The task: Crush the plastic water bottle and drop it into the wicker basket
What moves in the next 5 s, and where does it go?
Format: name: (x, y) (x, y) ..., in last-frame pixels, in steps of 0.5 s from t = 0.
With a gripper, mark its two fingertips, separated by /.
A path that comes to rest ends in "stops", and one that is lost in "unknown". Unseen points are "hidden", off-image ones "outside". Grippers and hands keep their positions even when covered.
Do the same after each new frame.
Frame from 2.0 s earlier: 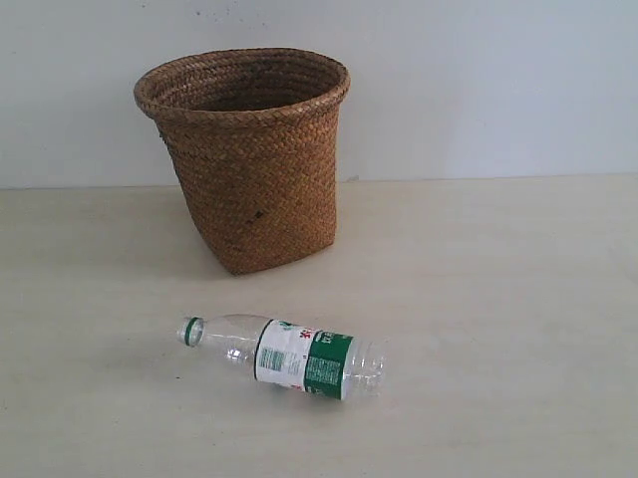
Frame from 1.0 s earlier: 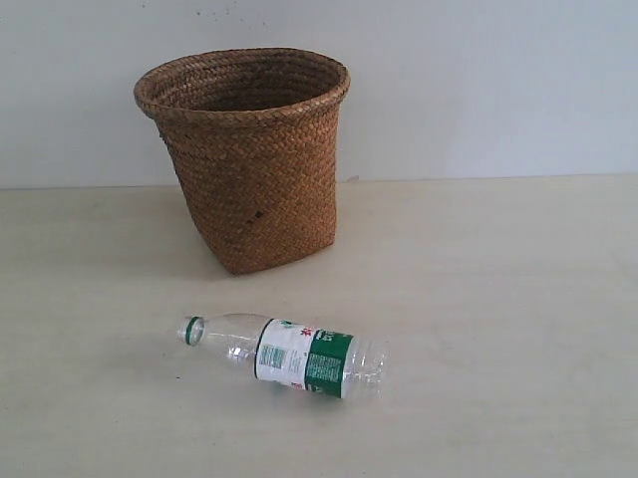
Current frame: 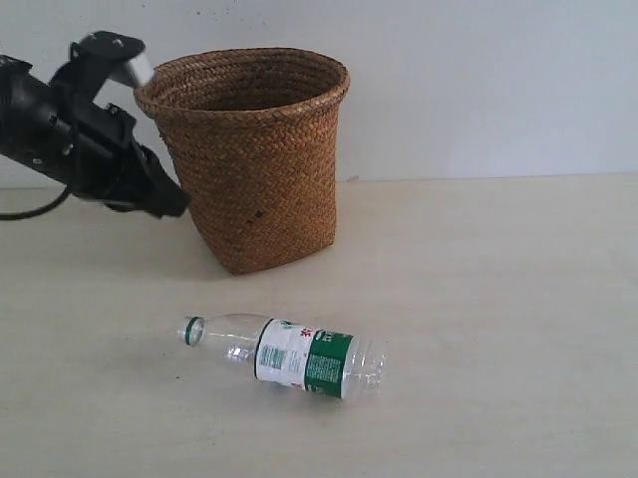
clear plastic water bottle with green and white label: (285, 356) (285, 356) (285, 356) (288, 353) (287, 354) (278, 353) (262, 380) (256, 398) (259, 397) stops
robot's left gripper: (183, 205)/(185, 206) (173, 282)/(174, 317) (178, 306)/(160, 353) (201, 290)/(187, 336) (203, 314)/(191, 354) (186, 320)/(179, 349) (158, 368)/(154, 398) (134, 408)/(132, 439) (138, 403)/(137, 435) (148, 409)/(148, 439) (149, 409)/(149, 440)
robot's right gripper: outside outside outside outside outside outside outside outside outside (392, 244)/(392, 244) (323, 274)/(323, 274)

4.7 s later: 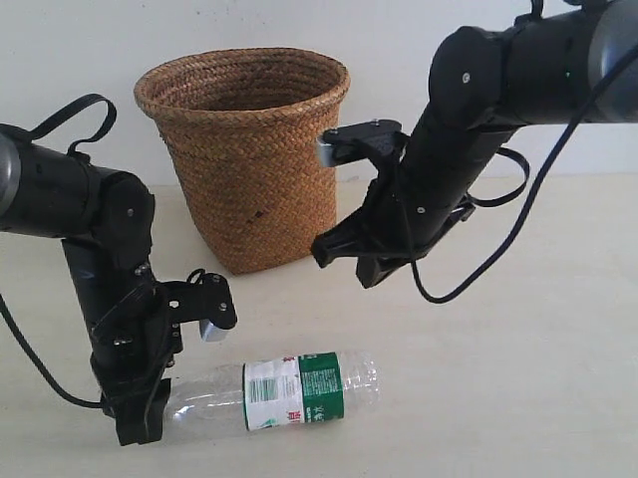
clear plastic water bottle with green and white label: (263, 395) (264, 395) (265, 396) (262, 399) (258, 403) (261, 401) (263, 399) (263, 399) (262, 402) (260, 405) (258, 409)
robot's right gripper: (365, 272)/(365, 272) (313, 278)/(313, 278) (315, 350)/(315, 350) (326, 388)/(326, 388) (326, 408)/(326, 408) (324, 376)/(324, 376) (302, 292)/(302, 292) (293, 340)/(293, 340) (300, 372)/(300, 372) (301, 398)/(301, 398) (300, 401)/(300, 401)

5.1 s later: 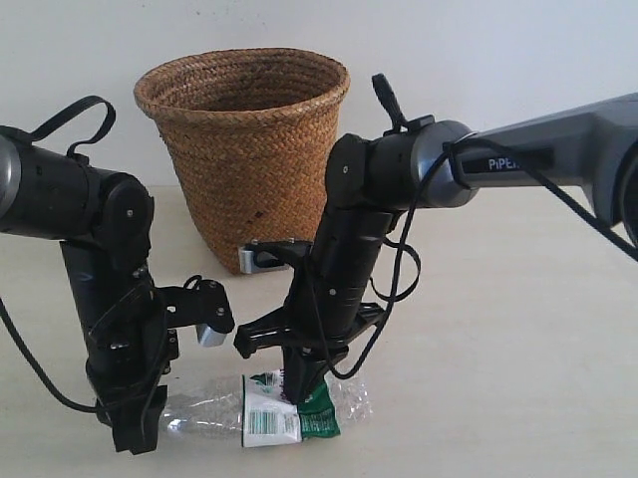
clear plastic water bottle with green and white label: (257, 409) (261, 406) (263, 404) (263, 403) (260, 360) (246, 240) (249, 154) (269, 113) hidden (247, 164) hidden
robot's left gripper: (144, 419)/(145, 450) (145, 422)/(145, 453) (146, 421)/(147, 452) (148, 418)/(149, 448) (147, 399)/(147, 429) (147, 236)/(149, 265) (83, 165)/(88, 199) (141, 171)/(154, 200) outside outside (85, 0)/(89, 3)
robot's right gripper: (300, 402)/(300, 402) (303, 390)/(303, 390) (407, 238)/(407, 238) (528, 263)/(528, 263) (606, 314)/(606, 314) stops

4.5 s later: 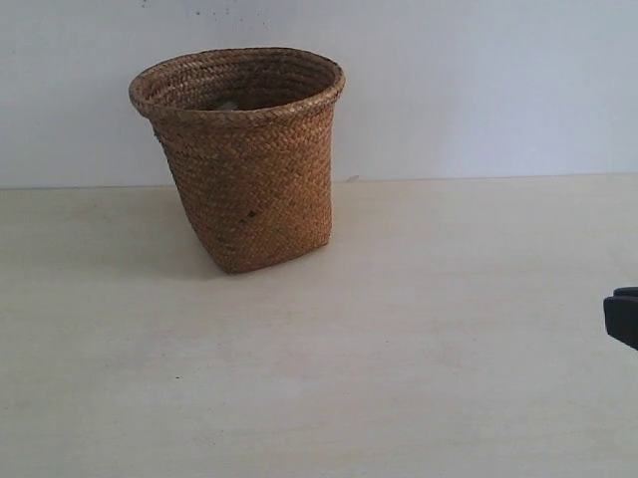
robot's left gripper: outside (85, 0)/(89, 3) outside/(98, 0) outside outside outside outside outside outside outside outside
robot's right gripper: (608, 313)/(608, 313) (608, 313)/(608, 313) (608, 313)/(608, 313) (608, 313)/(608, 313) (606, 300)/(606, 300) stops

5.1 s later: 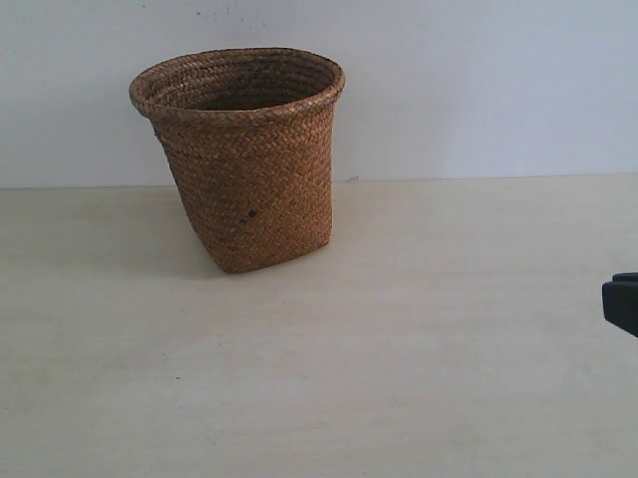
robot's right gripper: (606, 299)/(606, 299) (606, 299)/(606, 299) (606, 299)/(606, 299) (605, 297)/(605, 297) (634, 281)/(634, 281) outside outside outside outside outside outside

